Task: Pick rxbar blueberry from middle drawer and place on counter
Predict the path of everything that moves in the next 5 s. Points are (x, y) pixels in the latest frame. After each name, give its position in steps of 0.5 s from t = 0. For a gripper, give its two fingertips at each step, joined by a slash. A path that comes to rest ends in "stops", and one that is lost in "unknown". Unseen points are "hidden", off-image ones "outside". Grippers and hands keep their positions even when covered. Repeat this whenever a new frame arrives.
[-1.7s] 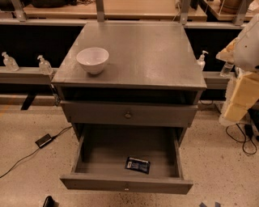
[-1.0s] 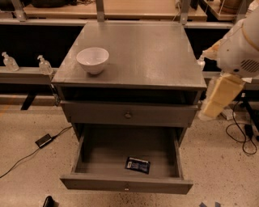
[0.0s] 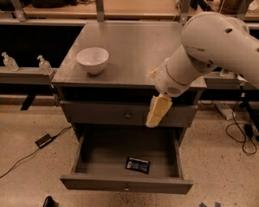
dark blue rxbar wrapper: (138, 165) (138, 165) (138, 165) (138, 165) (138, 165) (138, 165) (138, 165) (138, 165) (138, 165) (138, 165) (140, 159)
robot gripper with yellow fingers: (149, 75)/(150, 126) (145, 95)/(143, 140) (141, 113)/(138, 154) (138, 123)/(135, 163) (137, 123)/(134, 162) (136, 135)/(135, 168) (136, 144)/(135, 172) (138, 150)/(136, 175) (138, 152)/(136, 175) (137, 156)/(136, 171) (138, 152)/(137, 165)

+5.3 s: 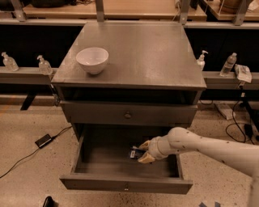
dark blue rxbar wrapper: (141, 154) (144, 145) (151, 134) (163, 123) (171, 123) (169, 116) (166, 98) (164, 88) (162, 79) (160, 73) (160, 74)
robot gripper with yellow fingers: (139, 148)/(139, 161) (144, 138)/(144, 152) (150, 127)/(151, 141) (159, 115)/(163, 130) (165, 114)/(173, 129) (164, 108)/(172, 123) (161, 89)/(170, 104) (160, 80)/(166, 94) (158, 70)/(163, 85) (157, 62)/(162, 80) (160, 57)/(164, 85)

